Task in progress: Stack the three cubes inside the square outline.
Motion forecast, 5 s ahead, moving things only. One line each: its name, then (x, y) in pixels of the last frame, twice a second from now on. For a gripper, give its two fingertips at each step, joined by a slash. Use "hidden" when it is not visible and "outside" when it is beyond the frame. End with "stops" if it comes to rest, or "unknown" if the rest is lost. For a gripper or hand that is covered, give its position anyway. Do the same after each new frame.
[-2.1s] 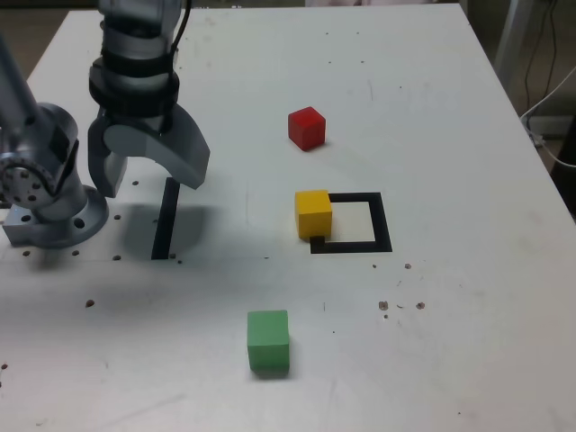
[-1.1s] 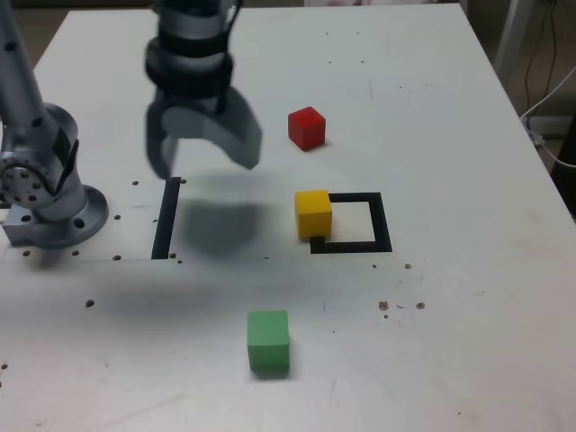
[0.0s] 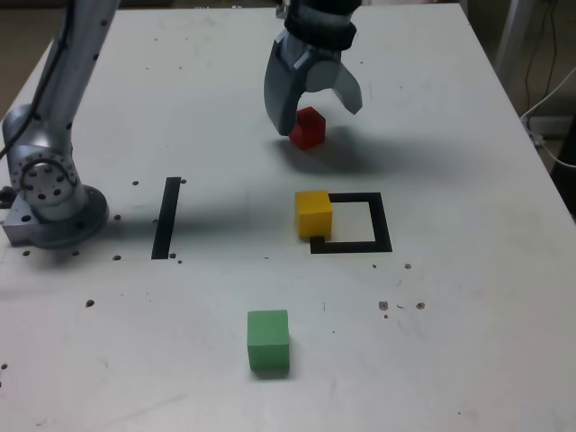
red cube: (307, 129) (307, 129) (309, 129) (307, 127) (336, 127) (368, 162) (353, 176) (338, 190) (323, 204) (336, 207) (348, 210)
yellow cube: (313, 213) (313, 213) (313, 213) (313, 213) (313, 213) (313, 213) (305, 213) (297, 213) (289, 213) stops
gripper: (341, 131)/(283, 126) (335, 138)/(287, 132) (313, 145)/(295, 143) (313, 143)/(294, 140) (344, 141)/(323, 137) (377, 179)/(354, 175) (381, 216)/(357, 210) (359, 226)/(336, 220) (330, 223)/(307, 216) (365, 223)/(340, 217) (359, 229)/(336, 222)

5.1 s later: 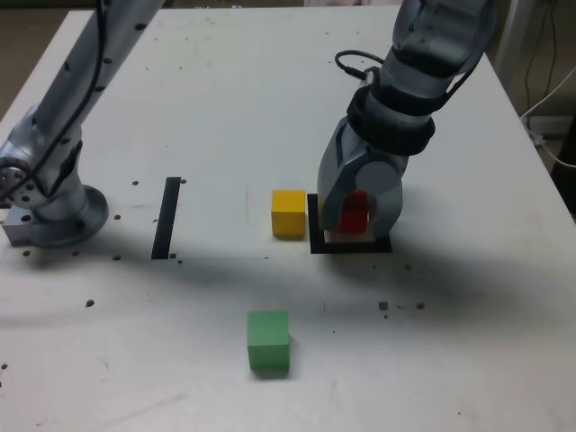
yellow cube: (289, 213) (289, 213) (289, 213) (289, 213) (289, 213) (289, 213) (289, 213) (288, 213) (285, 214) (283, 214) (273, 205)
gripper: (358, 228)/(335, 222) (396, 238)/(328, 219) (380, 210)/(307, 192) (328, 214)/(255, 194) (303, 222)/(234, 201) (294, 224)/(227, 203) (301, 227)/(234, 204) (303, 230)/(237, 207) (303, 234)/(239, 210) (284, 235)/(246, 221) (274, 230)/(251, 222)

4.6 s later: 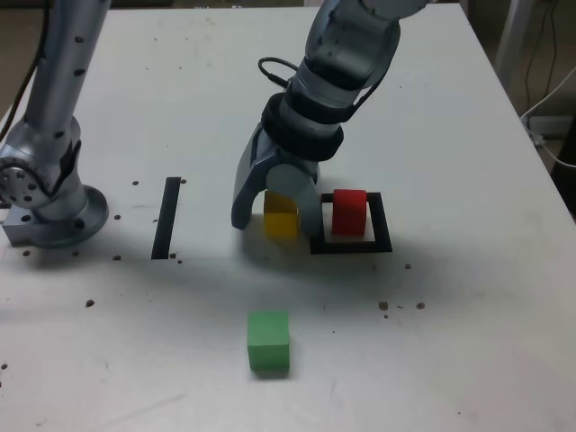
yellow cube: (281, 214) (271, 202) (272, 185) (312, 161) (344, 171) (348, 181) (348, 186) stops
gripper: (277, 233)/(248, 222) (273, 230)/(250, 222) (273, 195)/(249, 188) (321, 175)/(297, 168) (349, 188)/(325, 182) (353, 197)/(329, 190) (366, 204)/(328, 194) (394, 214)/(319, 192) (383, 179)/(301, 161) (422, 119)/(314, 126) (342, 163)/(239, 155)

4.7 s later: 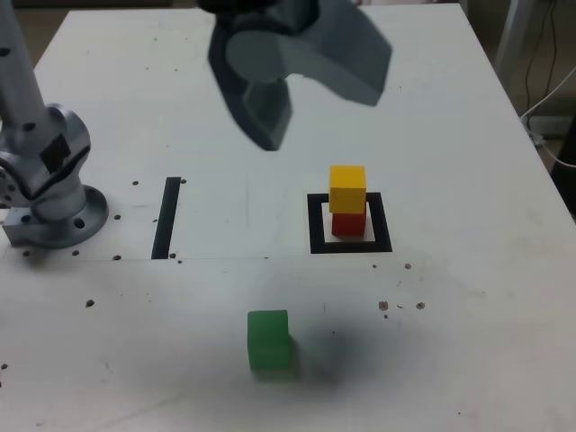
green cube: (268, 340) (268, 340) (268, 340) (267, 340) (263, 339) (260, 338) (268, 307) (294, 230) (318, 186) (341, 165) (354, 155)
gripper: (396, 126)/(288, 130) (326, 216)/(225, 199) (301, 323)/(203, 291) (317, 381)/(226, 348) (273, 371)/(241, 359) (272, 370)/(245, 360) (262, 342)/(235, 332) (297, 256)/(269, 248) (330, 188)/(303, 184) (361, 173)/(335, 170) (363, 179)/(337, 176)

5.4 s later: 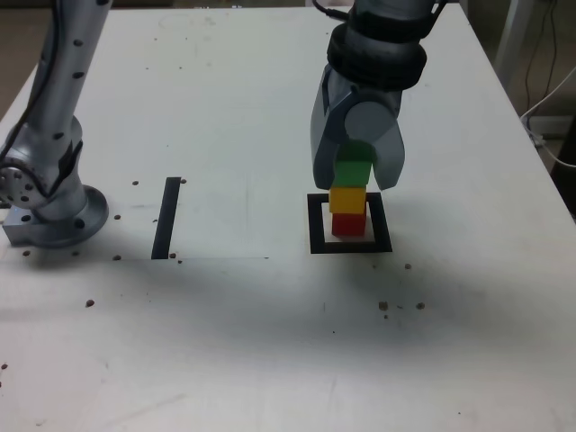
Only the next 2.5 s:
gripper: (361, 185)/(335, 180) (404, 194)/(322, 179) (385, 131)/(296, 124) (265, 135)/(177, 120) (227, 175)/(144, 161) (218, 214)/(138, 203)

